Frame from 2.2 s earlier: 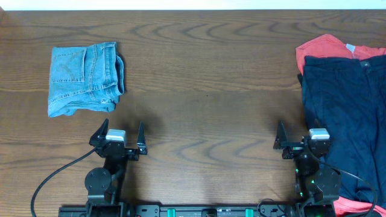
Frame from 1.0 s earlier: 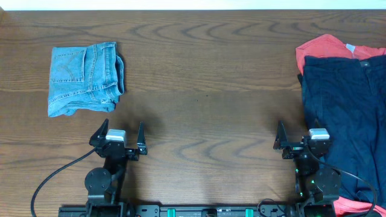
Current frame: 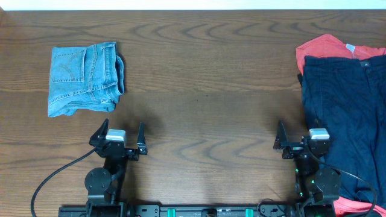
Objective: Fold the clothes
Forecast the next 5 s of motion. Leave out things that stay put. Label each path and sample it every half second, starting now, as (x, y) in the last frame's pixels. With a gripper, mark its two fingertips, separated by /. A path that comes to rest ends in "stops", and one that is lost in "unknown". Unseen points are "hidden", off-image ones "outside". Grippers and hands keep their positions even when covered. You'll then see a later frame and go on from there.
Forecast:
robot's left gripper: (109, 121)/(141, 124) (109, 121)/(141, 124) (109, 121)/(141, 124) (109, 121)/(141, 124) (109, 121)/(141, 124) (109, 121)/(141, 124) (109, 121)/(141, 124) (109, 121)/(141, 124) (109, 121)/(141, 124) (120, 119)/(151, 128) (124, 115)/(156, 130)
robot's right gripper: (281, 121)/(314, 120) (281, 121)/(314, 120) (281, 121)/(314, 120) (281, 121)/(314, 120) (281, 121)/(314, 120) (281, 121)/(314, 120) (281, 121)/(314, 120) (281, 121)/(314, 120) (281, 121)/(314, 120) (267, 126)/(298, 117) (268, 124)/(298, 116)

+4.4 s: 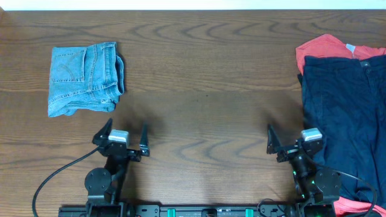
navy blue shorts: (352, 127) (352, 127) (352, 127) (352, 127) (352, 127) (352, 127) (352, 127) (349, 124) (341, 117) (333, 110) (282, 119)
robot's left gripper: (114, 120)/(146, 126) (125, 116)/(157, 131) (124, 102)/(155, 108) (130, 102)/(159, 101) (131, 102)/(159, 101) (131, 102)/(159, 101) (131, 102)/(159, 101) (131, 102)/(159, 101) (131, 102)/(159, 101) (127, 95)/(156, 96) (87, 88)/(129, 94)
robot's right gripper: (270, 125)/(301, 118) (269, 125)/(300, 115) (264, 106)/(293, 103) (304, 59)/(327, 68) (308, 77)/(322, 83) (307, 81)/(320, 86) (310, 84)/(322, 87) (309, 85)/(321, 88) (320, 88)/(320, 88) (376, 45)/(376, 45) (200, 81)/(220, 69)

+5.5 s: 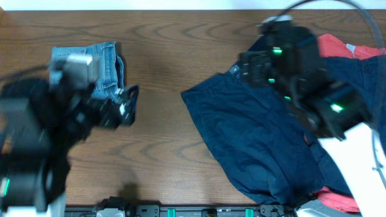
navy blue shorts: (274, 121) (274, 121) (274, 121) (274, 121) (236, 119) (205, 118) (198, 118) (198, 118) (182, 96) stops
robot's left gripper: (100, 80)/(139, 86) (164, 66)/(189, 70) (191, 83)/(212, 90) (201, 90)/(207, 94) (177, 93)/(178, 93) (124, 96)/(136, 96) (167, 63)/(168, 63) (169, 68)/(169, 68) (134, 65)/(135, 65) (136, 61)/(140, 60) (119, 83)/(136, 81)
robot's right gripper: (242, 55)/(272, 51) (275, 71)/(306, 74) (271, 69)/(301, 74) (269, 71)/(298, 75) (276, 73)/(305, 78) (283, 73)/(313, 80) (276, 74)/(302, 80) (267, 73)/(284, 77) (251, 77)/(261, 79) (250, 78)/(253, 78) (269, 80)/(280, 82)

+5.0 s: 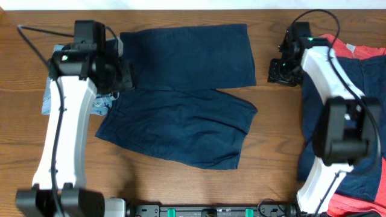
navy blue shorts: (182, 96) (182, 96) (184, 93) (185, 92) (186, 92) (186, 92) (186, 92) (191, 85) (191, 84) (191, 84) (193, 87)
robot's left gripper: (119, 83)/(136, 81) (108, 110)/(130, 107) (112, 124)/(135, 120) (114, 130)/(138, 126) (126, 142)/(140, 138) (127, 147)/(140, 142) (126, 147)/(139, 142) (122, 148)/(137, 143) (126, 147)/(144, 141) (120, 139)/(141, 133) (118, 136)/(139, 131)
robot's right gripper: (269, 80)/(280, 82) (249, 105)/(262, 105) (255, 99)/(255, 99) (252, 98)/(264, 97) (262, 92)/(262, 92) (251, 98)/(264, 96) (256, 103)/(256, 103) (259, 79)/(273, 78) (256, 110)/(266, 111) (249, 141)/(265, 143) (262, 158)/(262, 158)

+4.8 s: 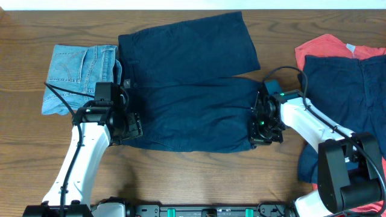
navy blue shorts: (191, 84) (197, 92) stops
robot's left gripper: (118, 134)/(139, 129) (118, 138)/(139, 133) (124, 136)/(136, 133) (129, 145)/(140, 143) (126, 146)/(139, 143) (125, 147)/(141, 143) (123, 141)/(143, 136) (111, 138)/(136, 131) (110, 149)/(133, 141) stops
robot's right gripper: (253, 145)/(253, 145) (262, 157)/(279, 159) (263, 111)/(265, 111) (264, 104)/(264, 104) (269, 87)/(277, 91) (271, 90)/(271, 90) (277, 82)/(293, 86) (270, 127)/(282, 132) (263, 153)/(273, 158) (263, 151)/(269, 155) (260, 143)/(272, 152)

